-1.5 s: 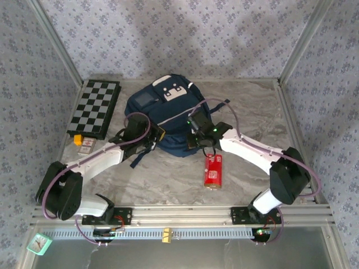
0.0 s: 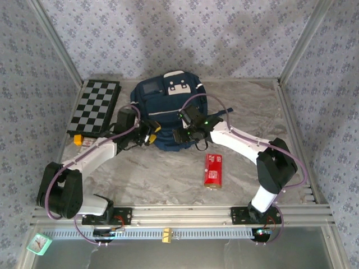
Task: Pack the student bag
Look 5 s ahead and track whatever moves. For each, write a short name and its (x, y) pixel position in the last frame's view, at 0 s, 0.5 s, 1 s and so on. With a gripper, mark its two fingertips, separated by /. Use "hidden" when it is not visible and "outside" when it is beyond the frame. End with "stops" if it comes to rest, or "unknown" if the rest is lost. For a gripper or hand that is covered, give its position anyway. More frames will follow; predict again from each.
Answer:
navy blue backpack: (169, 109) (169, 109) (169, 109) (169, 109) (169, 109) (170, 112) (172, 115) stops
left gripper: (160, 128)/(155, 137) (162, 129)/(158, 136) (163, 130)/(160, 135) (163, 130)/(161, 135) (162, 129)/(160, 134) (158, 127)/(155, 132) (150, 120)/(146, 129) (161, 129)/(157, 138) (164, 131)/(160, 139) (160, 131)/(156, 138) (155, 131)/(151, 137)
right gripper: (174, 136)/(177, 142) (171, 134)/(173, 139) (167, 132)/(169, 136) (168, 132)/(170, 137) (171, 133)/(174, 138) (187, 131)/(189, 135) (171, 137)/(174, 142) (168, 139)/(171, 144) (169, 139)/(171, 144) (175, 134)/(177, 139) (184, 127)/(186, 132)

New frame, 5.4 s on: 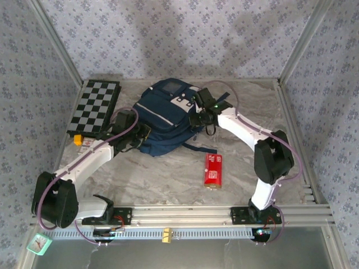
navy blue backpack: (170, 116) (170, 116) (170, 116) (175, 117) (181, 118) stops
left gripper: (150, 131)/(148, 137) (151, 128)/(148, 134) (158, 122)/(154, 128) (167, 116)/(164, 121) (177, 119)/(176, 125) (183, 129)/(183, 134) (184, 123)/(184, 128) (187, 122)/(186, 127) (177, 127)/(176, 132) (172, 127)/(171, 132) (169, 126)/(168, 131)
right gripper: (190, 122)/(192, 127) (174, 107)/(176, 113) (177, 108)/(178, 113) (185, 109)/(186, 114) (190, 110)/(192, 114) (188, 111)/(190, 115) (188, 110)/(190, 114) (188, 109)/(190, 113) (186, 109)/(188, 113) stops

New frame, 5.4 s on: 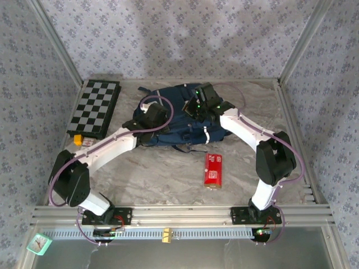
navy blue backpack: (181, 115) (181, 116) (181, 116) (181, 116) (181, 116) (181, 116) (177, 114) (177, 114) (176, 114) (174, 113) (173, 113)
left gripper: (167, 126)/(165, 130) (163, 127)/(161, 131) (162, 128)/(160, 132) (159, 127)/(157, 131) (156, 127)/(154, 131) (161, 130)/(159, 134) (176, 133)/(174, 137) (180, 133)/(178, 137) (180, 134)/(178, 138) stops
right gripper: (184, 109)/(186, 113) (182, 109)/(185, 113) (181, 110)/(183, 114) (182, 110)/(184, 114) (183, 110)/(185, 114) (186, 107)/(189, 112) (189, 102)/(198, 109) (186, 111)/(193, 117) (188, 112)/(193, 118) (193, 105)/(199, 112) (196, 102)/(202, 109)

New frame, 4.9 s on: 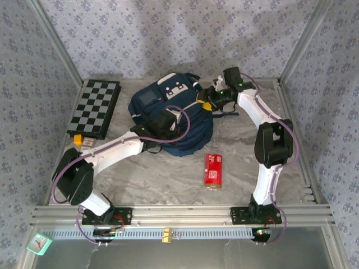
red flat packet: (213, 171) (213, 171) (213, 171) (213, 171) (213, 171) (213, 171) (213, 171) (213, 171) (212, 169) (216, 163) (222, 148)
left gripper: (179, 136)/(177, 141) (179, 136)/(177, 141) (176, 136)/(173, 141) (157, 134)/(155, 138) (160, 135)/(159, 139) (177, 145)/(175, 149) (193, 154)/(191, 159) (209, 164)/(208, 169) (206, 164)/(205, 169) (200, 158)/(199, 163) (187, 135)/(184, 139)
right gripper: (197, 100)/(203, 107) (192, 109)/(197, 114) (191, 115)/(195, 119) (194, 115)/(196, 119) (196, 114)/(203, 122) (203, 133)/(211, 141) (209, 152)/(219, 161) (215, 171)/(228, 180) (210, 167)/(220, 176) (217, 165)/(220, 168) (224, 151)/(226, 154)

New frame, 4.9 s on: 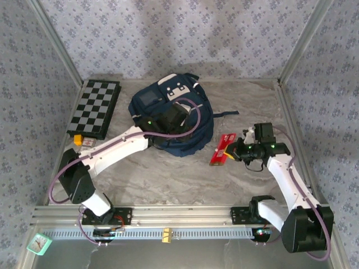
navy blue backpack: (173, 113) (173, 113) (173, 113) (173, 113) (174, 113) (175, 113) (176, 113) (177, 113) (180, 113) (182, 113) (188, 115)
red flat packet: (223, 149) (221, 145) (210, 135) (197, 123) (187, 114) (181, 109) hidden hidden hidden hidden hidden
left gripper: (189, 135)/(186, 139) (181, 133)/(178, 137) (177, 126)/(175, 130) (177, 119)/(174, 124) (176, 116)/(174, 120) (174, 112)/(172, 117) (166, 105)/(164, 112) (162, 104)/(161, 110) (165, 110)/(163, 116) (168, 117)/(165, 122) (174, 122)/(171, 127)
right gripper: (224, 152)/(227, 155) (223, 148)/(225, 151) (211, 137)/(214, 139) (199, 125)/(202, 127) (192, 115)/(194, 119) (188, 110)/(190, 113) (197, 110)/(199, 114) (202, 110)/(203, 114) (199, 112)/(201, 116) (197, 113)/(199, 117) (194, 122)/(196, 126)

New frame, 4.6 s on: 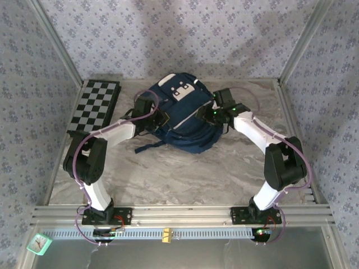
navy blue backpack: (183, 113) (189, 116) (195, 118) (199, 120) (199, 120) (198, 120) (198, 120) (198, 120) (198, 120) (194, 120) (183, 118)
left gripper: (169, 118)/(165, 123) (176, 122)/(172, 127) (183, 126)/(180, 131) (187, 129)/(184, 134) (187, 129)/(184, 134) (187, 129)/(184, 134) (187, 128)/(184, 133) (186, 128)/(183, 133) (185, 128)/(182, 133) (177, 121)/(174, 127) (159, 108)/(155, 115)
right gripper: (196, 114)/(199, 118) (194, 124)/(196, 128) (191, 134)/(193, 138) (189, 139)/(191, 144) (187, 138)/(190, 143) (188, 140)/(191, 145) (190, 142)/(192, 147) (188, 140)/(190, 145) (188, 141)/(190, 146) (184, 142)/(186, 147) (174, 143)/(176, 149)

